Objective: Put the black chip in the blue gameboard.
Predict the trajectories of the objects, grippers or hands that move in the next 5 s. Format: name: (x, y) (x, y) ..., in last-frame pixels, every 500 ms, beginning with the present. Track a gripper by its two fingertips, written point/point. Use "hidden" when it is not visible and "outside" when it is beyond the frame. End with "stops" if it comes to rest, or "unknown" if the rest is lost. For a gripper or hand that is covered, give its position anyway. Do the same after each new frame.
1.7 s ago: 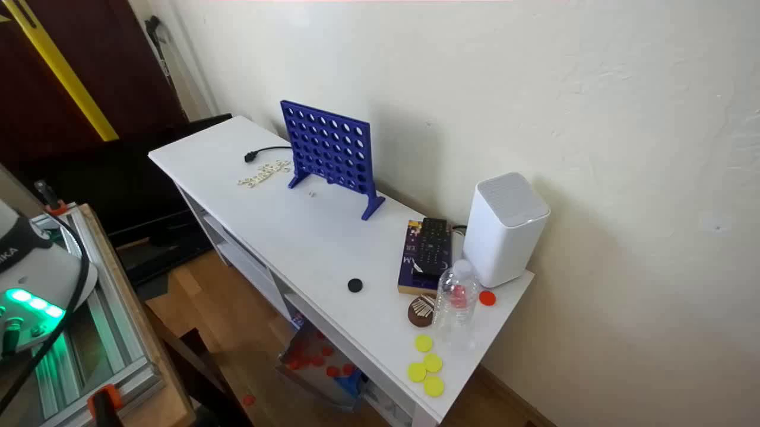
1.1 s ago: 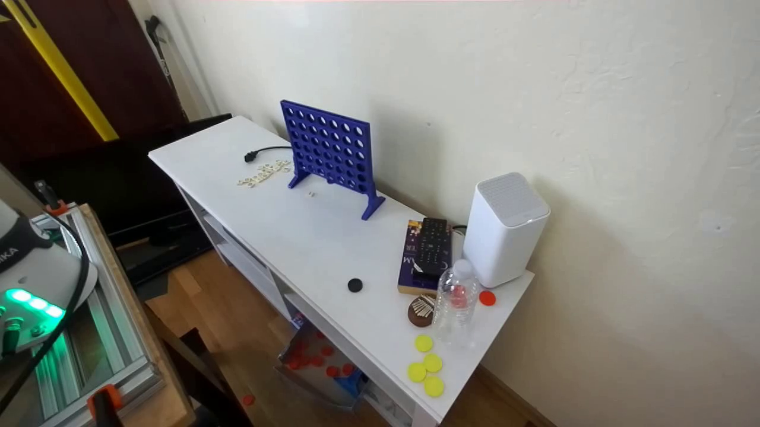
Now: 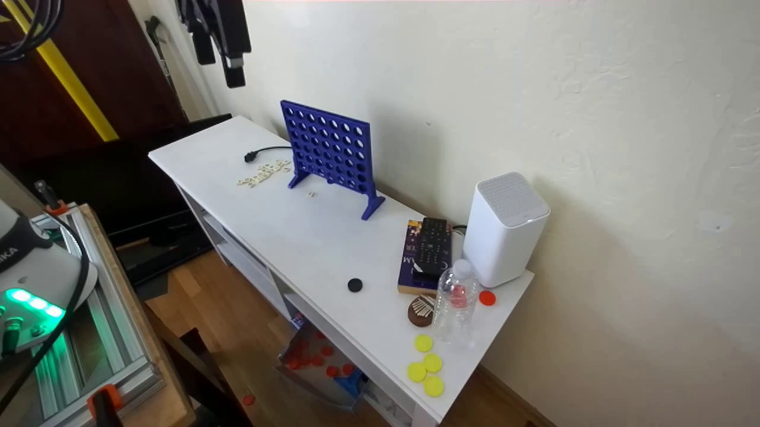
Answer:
gripper: (237, 86)/(211, 65) (255, 117)/(226, 98) (256, 118)/(227, 98) (285, 154)/(255, 131) (320, 202)/(288, 180) (324, 216)/(294, 193) (317, 224)/(288, 202) (332, 256)/(303, 236) (360, 272)/(328, 254) (371, 276)/(336, 260) (372, 280)/(337, 266)

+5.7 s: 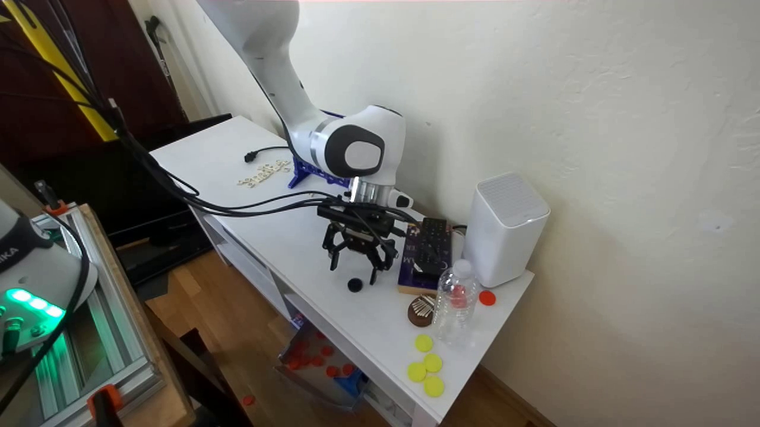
black chip: (355, 285) (355, 285) (355, 285) (355, 285) (355, 285) (355, 285) (355, 285) (355, 285) (351, 267) (347, 247) (343, 228)
gripper: (371, 284)/(335, 271) (369, 285)/(335, 274) (370, 287)/(332, 276) (364, 290)/(338, 283) (367, 290)/(336, 283) (365, 289)/(342, 284) (362, 289)/(348, 286) (363, 289)/(348, 286) (366, 280)/(351, 277) (357, 260)/(343, 258) (350, 231)/(336, 229)

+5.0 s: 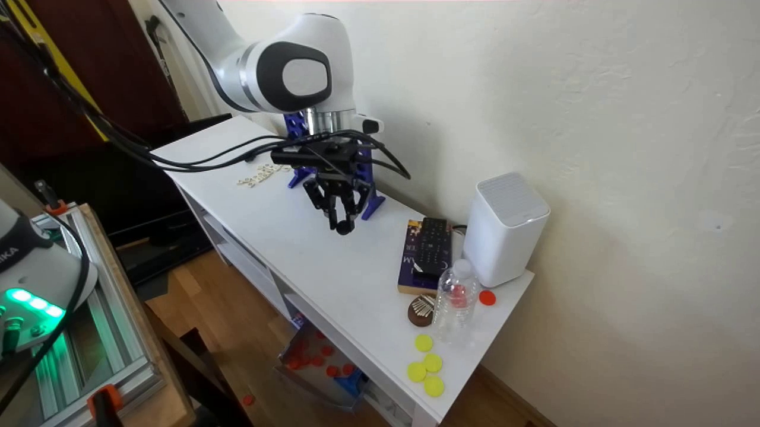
black chip: (343, 228) (341, 200) (338, 173) (332, 152) (337, 142) (342, 133) (348, 119) (350, 115) stops
gripper: (350, 231)/(336, 229) (347, 203)/(333, 202) (343, 176)/(330, 176) (336, 155)/(323, 155) (341, 147)/(328, 147) (346, 138)/(332, 138) (350, 121)/(337, 121) (354, 119)/(341, 119) (354, 119)/(340, 119) (351, 118)/(338, 118) (357, 116)/(344, 115)

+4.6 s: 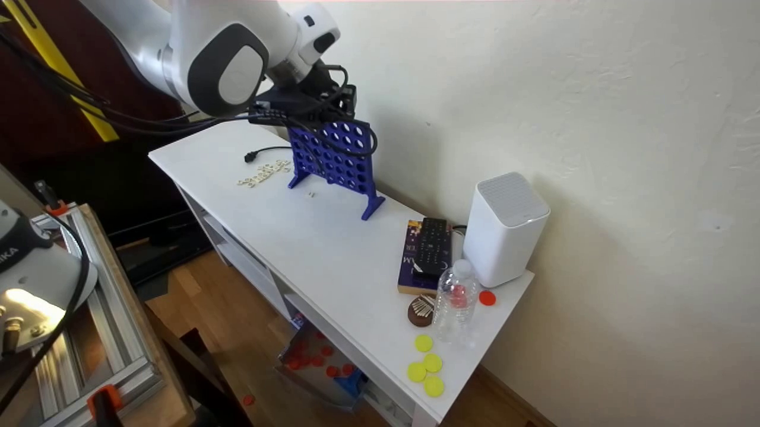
gripper: (351, 118)/(338, 117) (358, 116)/(344, 115) (360, 117)/(347, 116) (361, 119)/(348, 118) (361, 119)/(348, 118) (362, 119)/(348, 117) (362, 118)/(349, 117) (364, 116)/(351, 116) stops

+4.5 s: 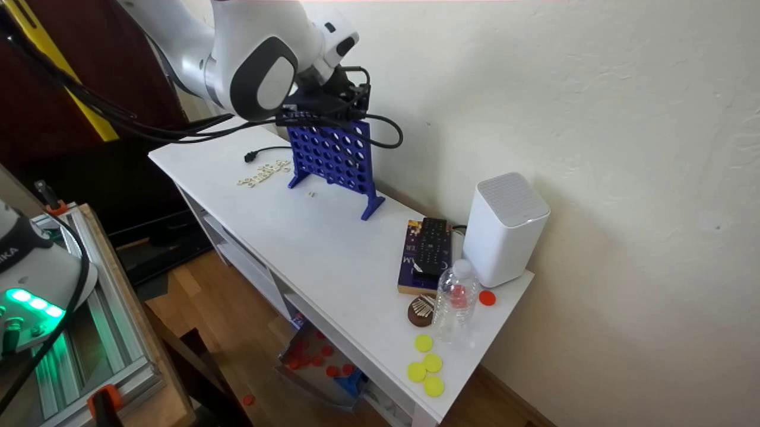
black chip: (361, 113) (361, 113) (360, 114) (360, 114) (361, 117) (361, 118) (360, 119) (359, 121) (359, 123) (359, 124) (359, 171)

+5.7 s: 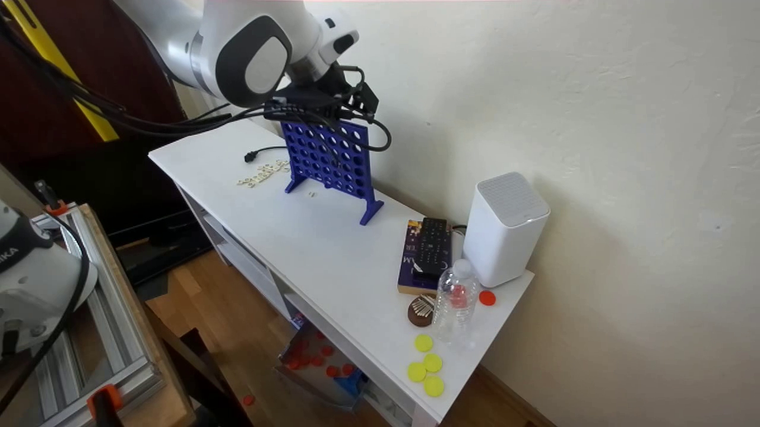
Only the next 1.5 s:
gripper: (370, 121)/(335, 118) (356, 113)/(321, 108) (333, 121)/(299, 113) (305, 121)/(275, 111)

